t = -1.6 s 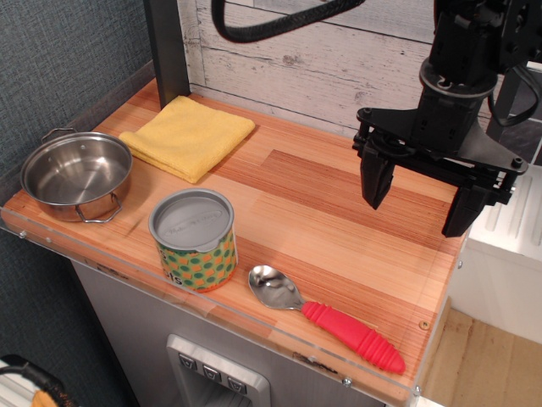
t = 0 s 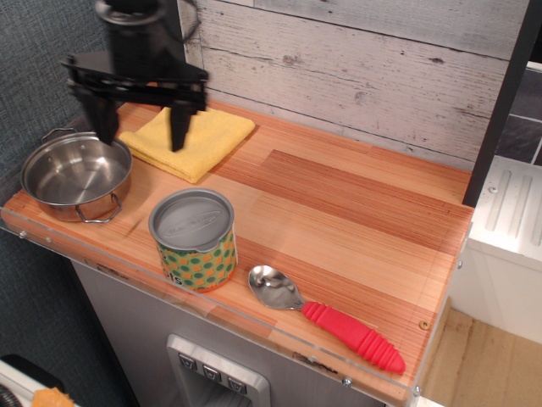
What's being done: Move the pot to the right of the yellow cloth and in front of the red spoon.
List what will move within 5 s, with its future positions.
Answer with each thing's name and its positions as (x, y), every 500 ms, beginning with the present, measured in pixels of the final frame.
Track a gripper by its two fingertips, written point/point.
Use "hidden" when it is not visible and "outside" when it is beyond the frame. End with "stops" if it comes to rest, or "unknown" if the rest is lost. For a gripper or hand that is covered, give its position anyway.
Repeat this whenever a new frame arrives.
steel pot: (78, 176) (78, 176) (78, 176) (71, 170) (60, 160) (50, 150) (79, 120) (145, 112) (247, 128) (339, 166) (359, 182)
black robot gripper: (108, 143)/(176, 150) (86, 156)/(148, 164) (91, 181)/(146, 190) (94, 187)/(138, 194) (97, 177)/(124, 183) (99, 168)/(110, 172) (137, 139)/(146, 142) (205, 125)/(215, 127) (298, 136)/(309, 135) (381, 173)/(392, 169) (397, 188)/(408, 182)

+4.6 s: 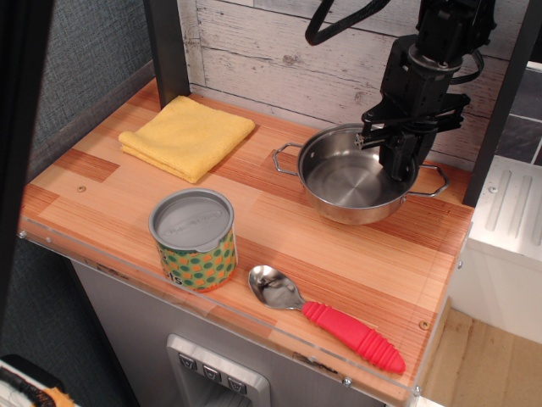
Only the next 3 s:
steel pot: (357, 174) (358, 185) (351, 193) stops
black robot gripper: (398, 181)/(409, 176) (396, 190)/(407, 185) (383, 196)/(406, 186) (366, 181)/(413, 163) (305, 150)/(360, 138) (233, 115)/(290, 113) (161, 81)/(221, 88)

